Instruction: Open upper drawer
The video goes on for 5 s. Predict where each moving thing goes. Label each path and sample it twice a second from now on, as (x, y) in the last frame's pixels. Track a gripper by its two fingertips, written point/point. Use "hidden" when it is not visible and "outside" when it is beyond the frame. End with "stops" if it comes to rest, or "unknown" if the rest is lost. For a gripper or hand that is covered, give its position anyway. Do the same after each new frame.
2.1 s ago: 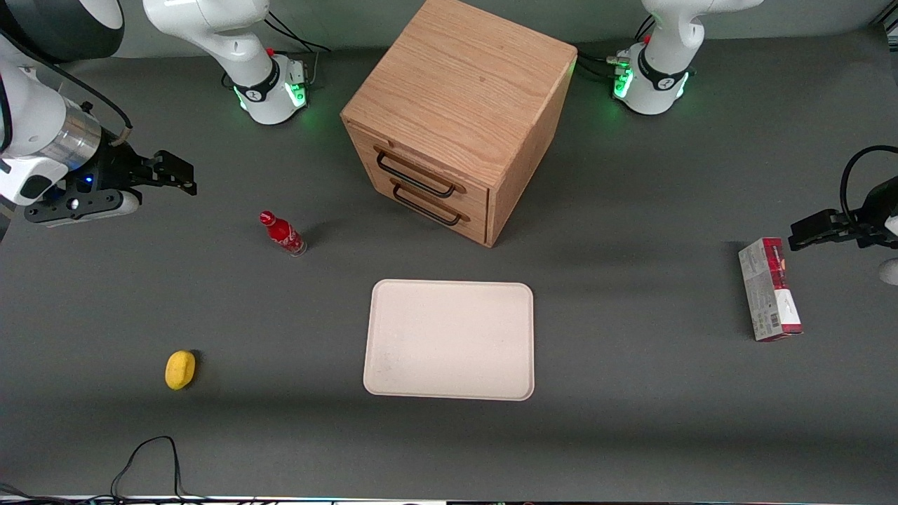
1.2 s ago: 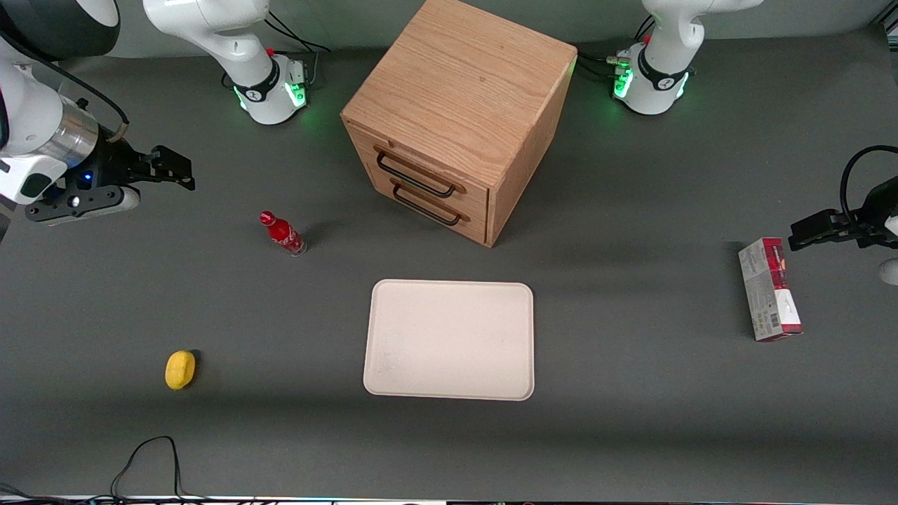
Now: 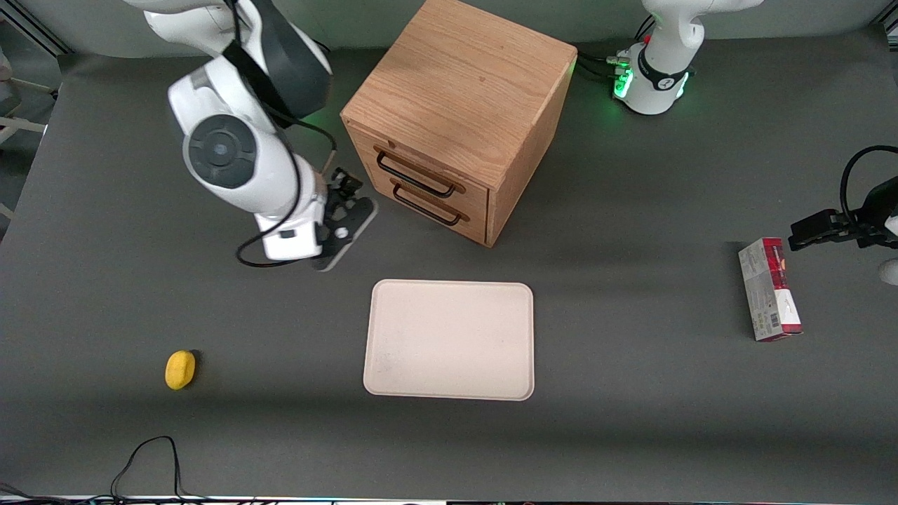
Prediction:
gripper: (322, 239)/(354, 201) (361, 233)/(387, 194) (392, 228)/(415, 188) (397, 226)/(420, 187) (393, 226)/(416, 188) (389, 224)/(412, 187) (380, 214)/(403, 176) (383, 204)/(407, 166) (387, 211)/(410, 175) stops

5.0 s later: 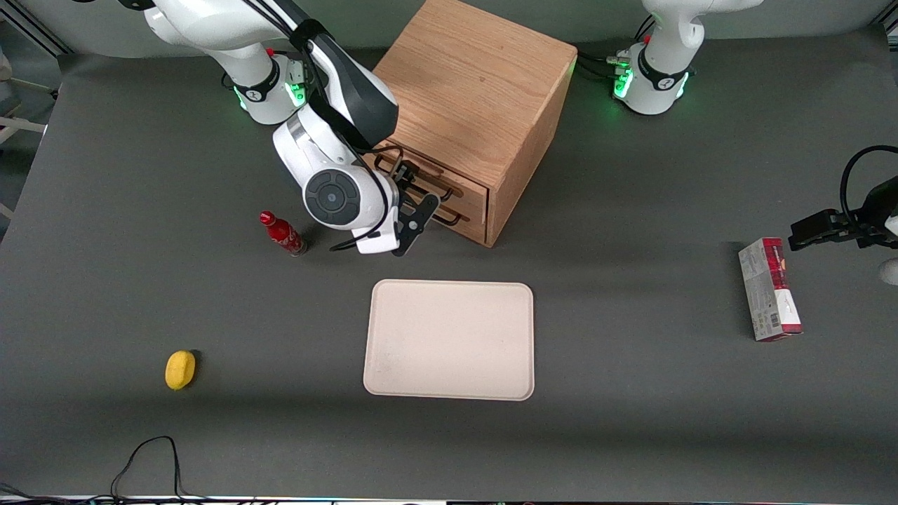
wooden upper drawer with black handle: (453, 119) (444, 133) (437, 143) (430, 154) (422, 168) (414, 180) (408, 189) (402, 198) (396, 207) (390, 216) (389, 219)
gripper: (386, 215)/(410, 180) (375, 227)/(399, 193) (361, 240)/(386, 206) (362, 252)/(388, 218) (351, 268)/(378, 235) (343, 280)/(371, 248) (334, 292)/(362, 260) (331, 299)/(360, 267) (322, 309)/(351, 278) (315, 316)/(344, 286) (314, 318)/(344, 288)

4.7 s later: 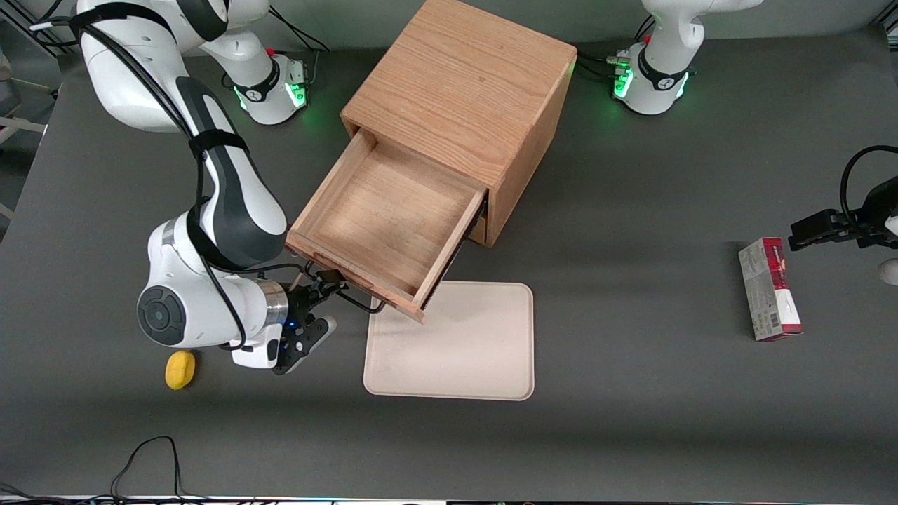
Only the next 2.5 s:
gripper: (315, 317)/(344, 288) (313, 316)/(343, 286) (297, 307)/(328, 276) (224, 297)/(262, 265) (144, 245)/(194, 227) (124, 232)/(174, 220)

